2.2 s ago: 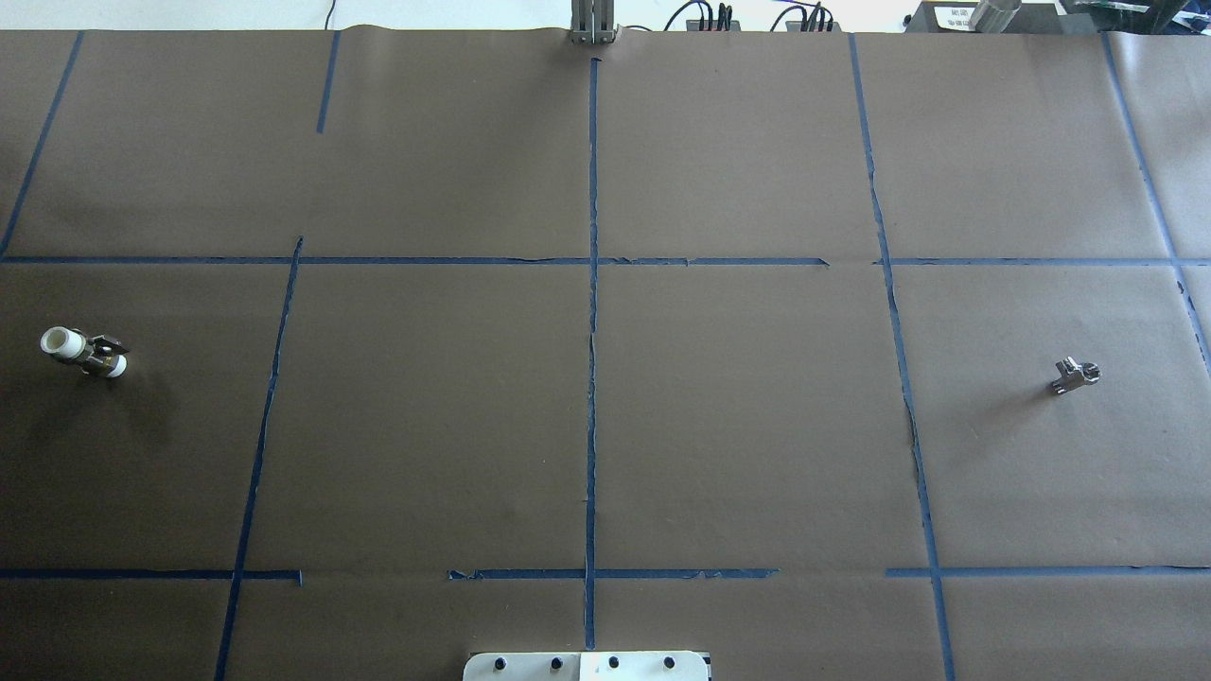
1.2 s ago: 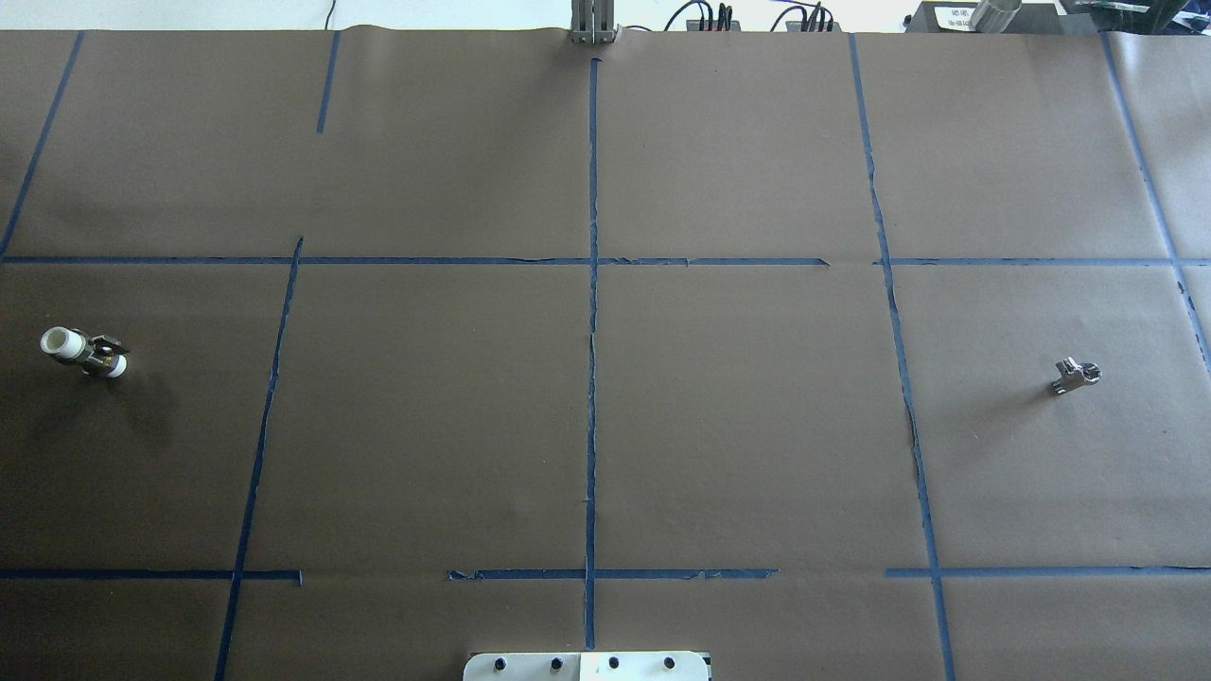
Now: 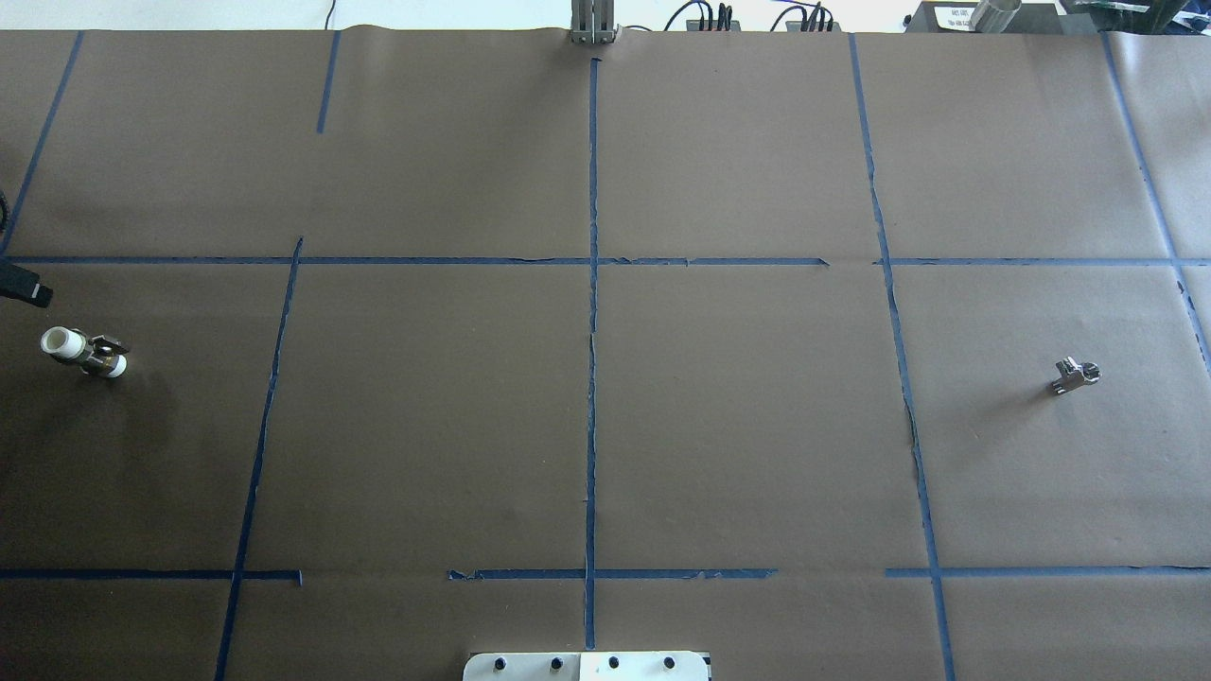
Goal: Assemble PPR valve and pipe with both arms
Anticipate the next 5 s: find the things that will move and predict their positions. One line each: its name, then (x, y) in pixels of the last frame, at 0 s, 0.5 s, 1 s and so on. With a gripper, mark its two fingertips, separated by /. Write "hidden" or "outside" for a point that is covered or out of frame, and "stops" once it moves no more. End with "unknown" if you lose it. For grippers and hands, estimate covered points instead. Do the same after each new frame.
white PPR valve with metal handle: (85, 352) (85, 352) (85, 352) (88, 352) (97, 350) (206, 353) (379, 359) (542, 371) (598, 380) (602, 372) (595, 363)
robot's left gripper: outside/(49, 299) (21, 312)/(91, 323) (29, 321)/(97, 333) (61, 333)/(95, 339) (73, 332)/(99, 337) (134, 305)/(163, 309) (352, 337)/(382, 336) (531, 356)/(561, 354) (587, 369)/(615, 365) (589, 357)/(617, 354) (583, 349)/(611, 346)

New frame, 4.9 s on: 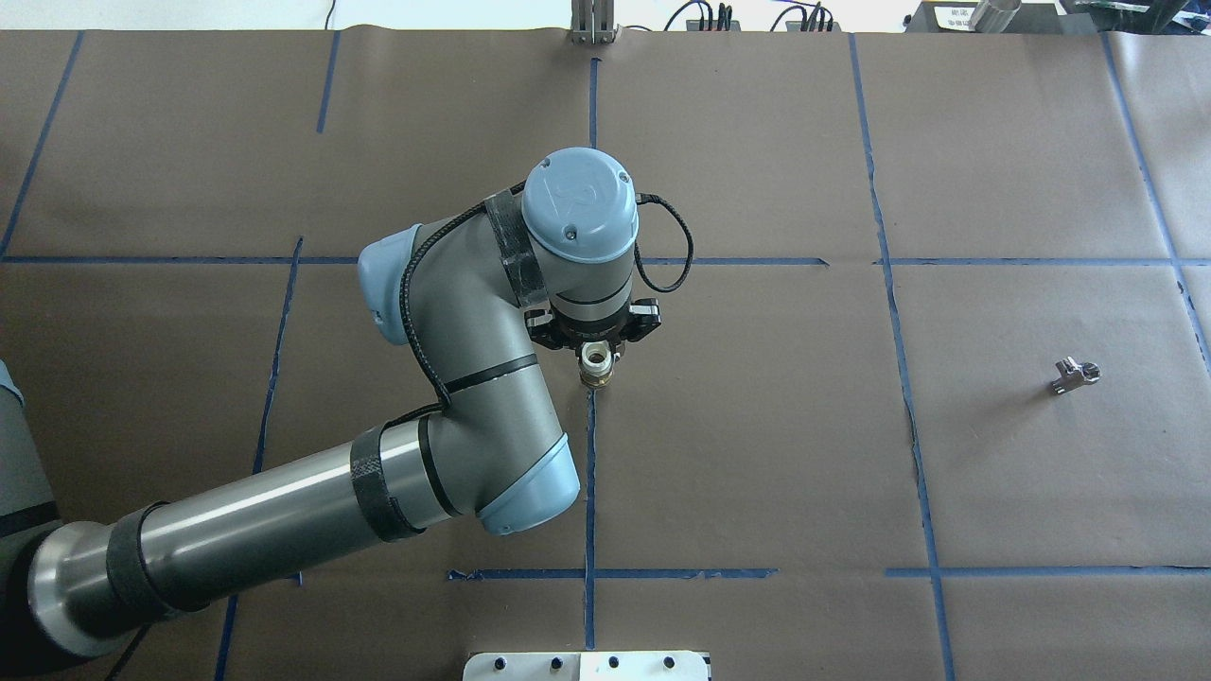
robot's left gripper: (584, 349)/(611, 346) (579, 350)/(606, 348) (566, 349)/(616, 345) (547, 328)/(623, 320) (460, 295)/(537, 296) (261, 239)/(333, 256) outside/(49, 246) outside outside stops
robot's right gripper: outside outside outside outside outside outside outside outside (1122, 361)/(1197, 356) (1072, 370)/(1140, 353) (1056, 359)/(1120, 340)

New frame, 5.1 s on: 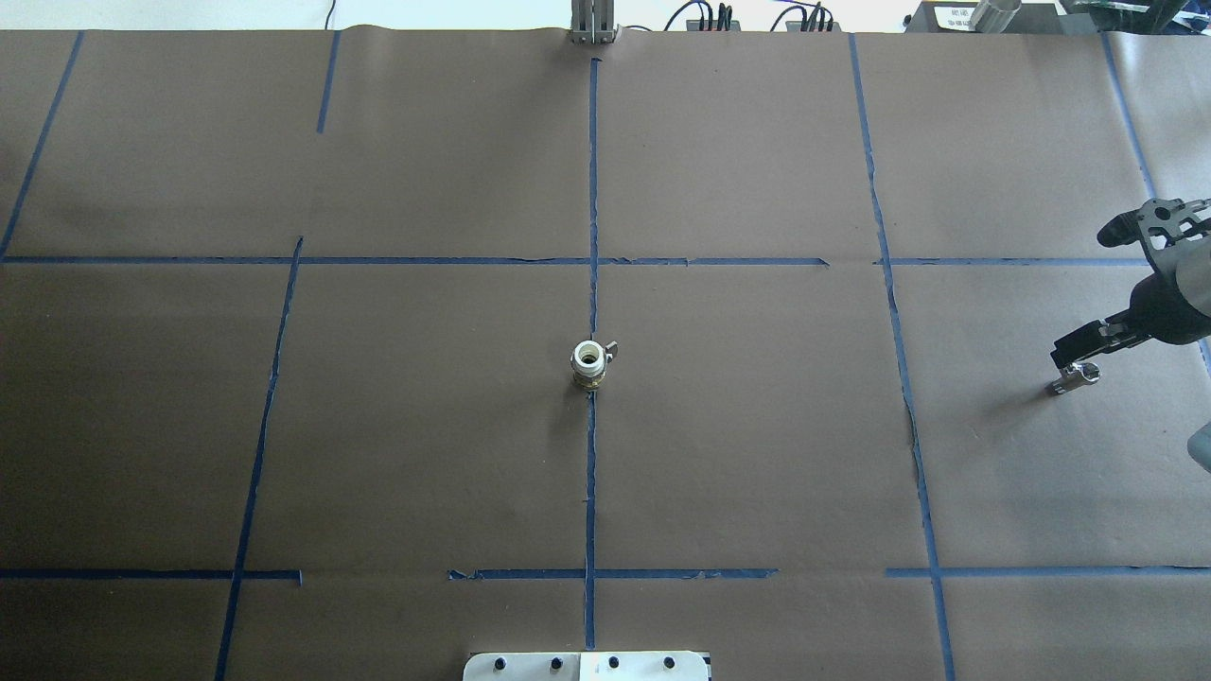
small chrome pipe fitting: (1075, 376) (1075, 376) (1075, 376) (1075, 376) (1075, 376) (1040, 350) (983, 306) hidden hidden hidden hidden
robot's right gripper: (1058, 361)/(1122, 342) (1073, 377)/(1138, 360) (1056, 374)/(1120, 356) (1048, 382)/(1110, 364) (1058, 385)/(1096, 373) (1059, 374)/(1078, 368) (978, 313)/(997, 310) (861, 276)/(882, 276) (707, 295)/(731, 295) (587, 362)/(612, 358) (570, 368)/(593, 361)

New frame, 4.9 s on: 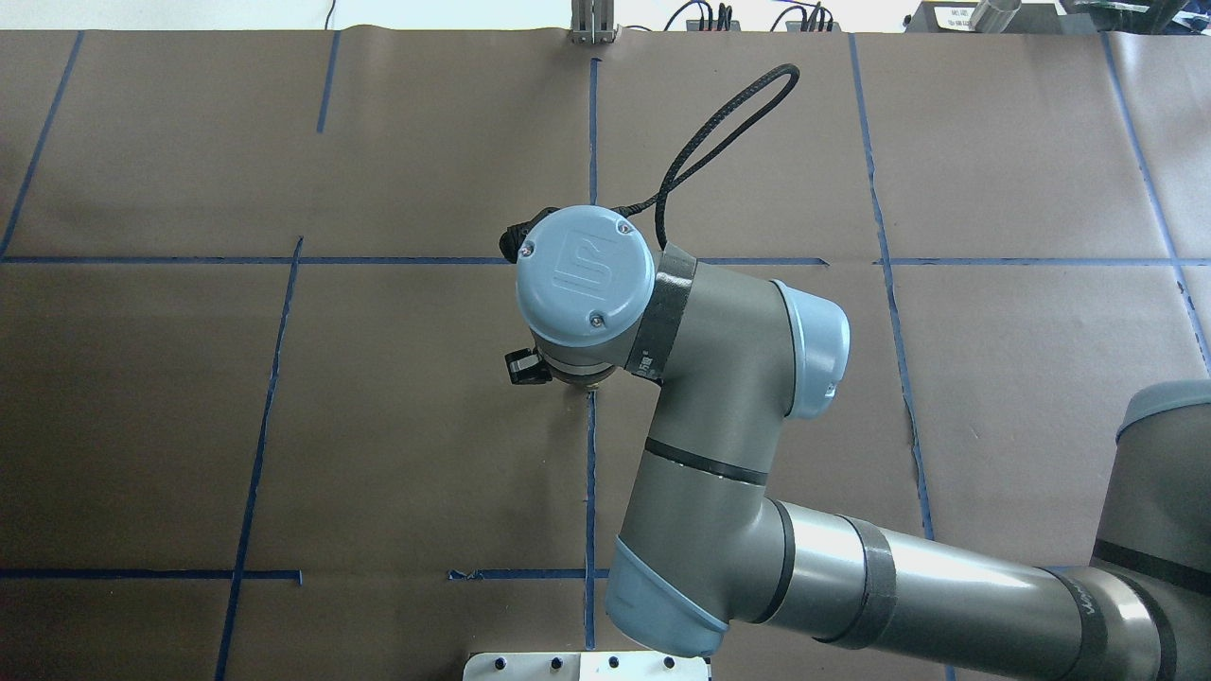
robot's right gripper: (569, 370)/(592, 363) (584, 345)/(606, 336) (575, 337)/(597, 328) (570, 343)/(592, 335) (573, 346)/(595, 338) (577, 348)/(598, 339) (576, 350)/(598, 341) (578, 351)/(599, 343) (580, 353)/(602, 344) (578, 362)/(599, 354) (580, 371)/(601, 362)

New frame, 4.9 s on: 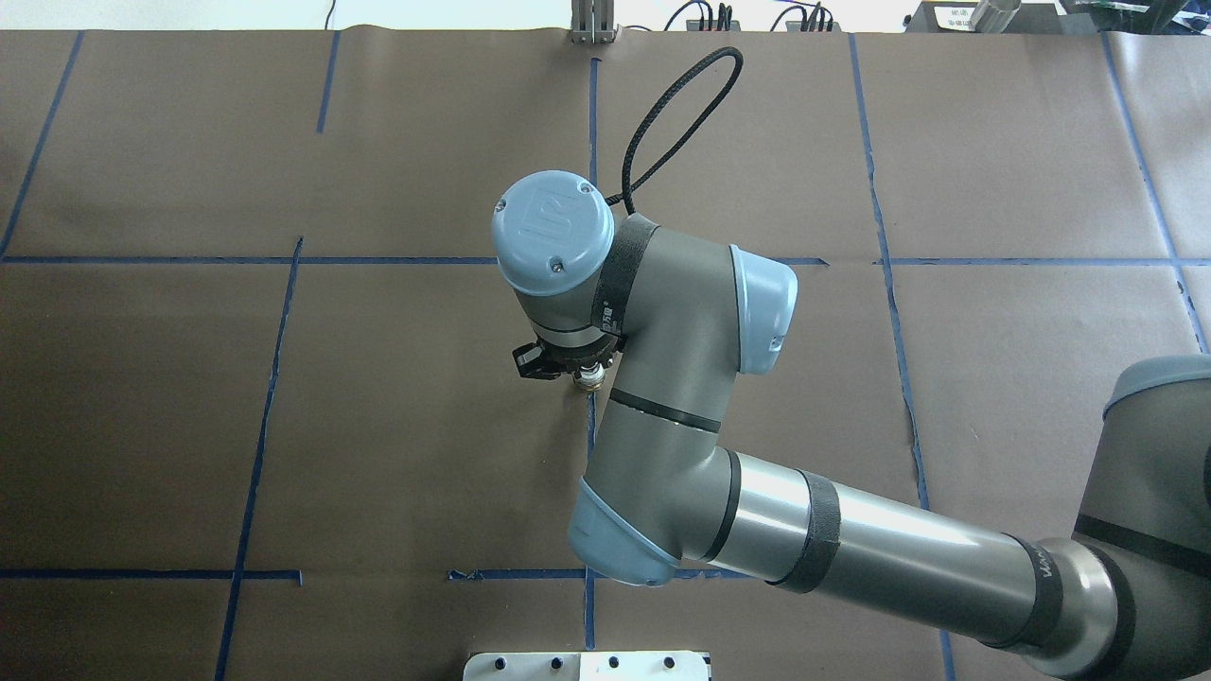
robot's right gripper: (579, 370)/(600, 362) (583, 371)/(605, 362) (557, 376)/(625, 346) (578, 310)/(654, 287) (675, 190)/(752, 178) (865, 123)/(935, 104) (1145, 129)/(1209, 100) outside outside outside outside

